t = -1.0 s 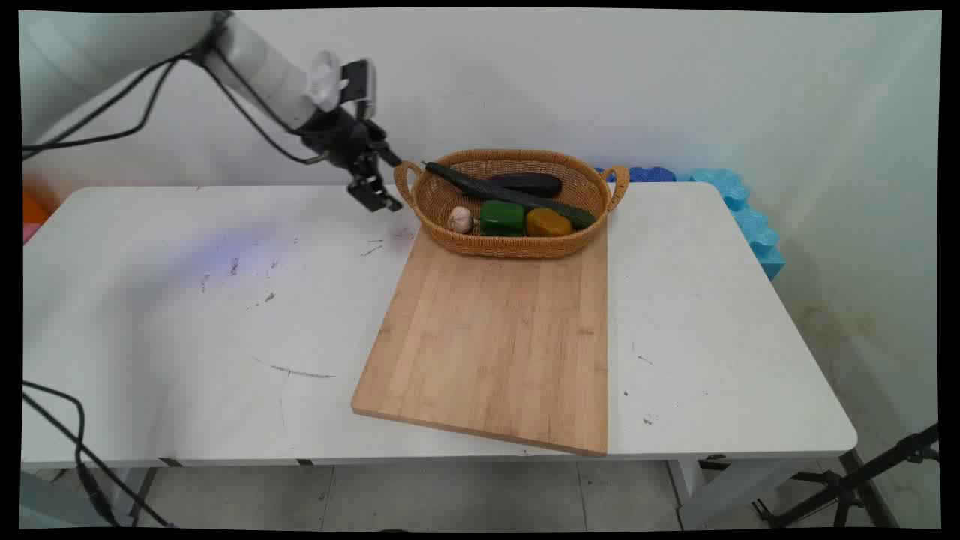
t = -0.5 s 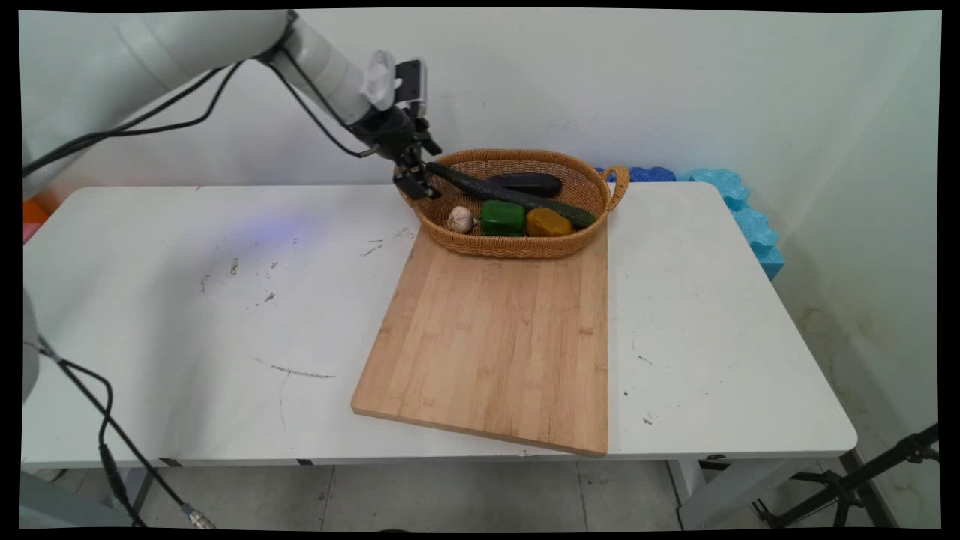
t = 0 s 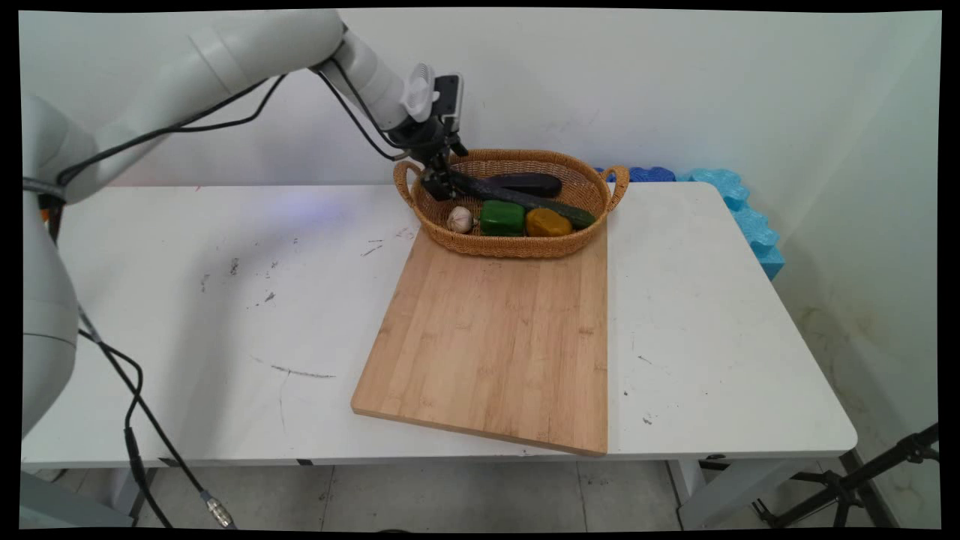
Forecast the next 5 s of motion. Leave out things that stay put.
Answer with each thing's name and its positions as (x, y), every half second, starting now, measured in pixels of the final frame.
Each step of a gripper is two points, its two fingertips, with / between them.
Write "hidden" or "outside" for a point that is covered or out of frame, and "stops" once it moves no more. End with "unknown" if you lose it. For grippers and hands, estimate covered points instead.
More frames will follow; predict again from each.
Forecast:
long green cucumber: (511, 197) (511, 197) (511, 197) (513, 192) (516, 185) (515, 172) (513, 157) (508, 177) (502, 209) (495, 241) (497, 266)
black robot gripper: (458, 198)/(466, 164) (469, 202)/(479, 170) (476, 200)/(484, 175) (477, 193)/(483, 178) (476, 183)/(482, 169) (472, 171)/(477, 158) (468, 159)/(472, 146) (463, 182)/(467, 168) (458, 217)/(463, 202) (453, 253)/(458, 236) (456, 278)/(461, 262)

